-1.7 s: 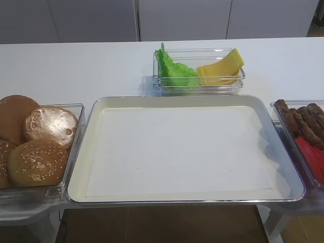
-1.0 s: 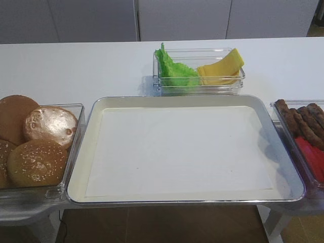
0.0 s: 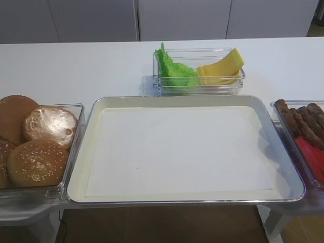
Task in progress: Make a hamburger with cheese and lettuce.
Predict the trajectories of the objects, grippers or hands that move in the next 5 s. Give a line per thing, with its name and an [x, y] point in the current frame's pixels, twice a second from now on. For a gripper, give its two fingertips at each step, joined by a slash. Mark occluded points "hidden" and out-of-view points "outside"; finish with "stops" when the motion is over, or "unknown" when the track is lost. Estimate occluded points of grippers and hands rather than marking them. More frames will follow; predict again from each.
bottom bun half: [15, 120] [15, 120] [15, 120] [15, 120] [15, 120] [15, 120] [15, 120] [15, 119] [12, 112] [12, 84] [70, 96]
glossy plain bun half: [51, 128] [51, 128] [51, 128] [51, 128] [51, 128] [51, 128] [51, 128] [51, 128] [50, 129] [48, 135] [49, 136]
robot's left gripper: outside [2, 83]/[32, 79] outside/[12, 84] outside/[17, 96] [0, 112]/[21, 110] [3, 112]/[18, 111] [6, 113]/[17, 112] [11, 112]/[16, 112] [3, 106]/[8, 105] outside [59, 46]/[64, 47]

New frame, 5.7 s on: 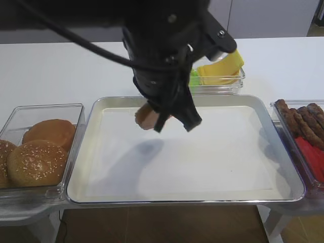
bottom bun half: [154, 113] [159, 120] [164, 126] [168, 131] [168, 132] [170, 135] [174, 144] [177, 148] stops
robot's left gripper: [158, 100]/[163, 105] [175, 109]/[178, 115] [172, 114]/[175, 120] [172, 121]/[176, 127] [173, 122]/[176, 128] [175, 120]/[183, 135] [174, 120]/[188, 145] [181, 132]/[198, 158] [142, 90]/[166, 103] [60, 24]/[85, 27] outside

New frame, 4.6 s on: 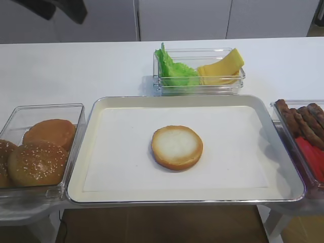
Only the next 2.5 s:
robot's left gripper: [49, 17]/[75, 20] outside outside outside outside outside

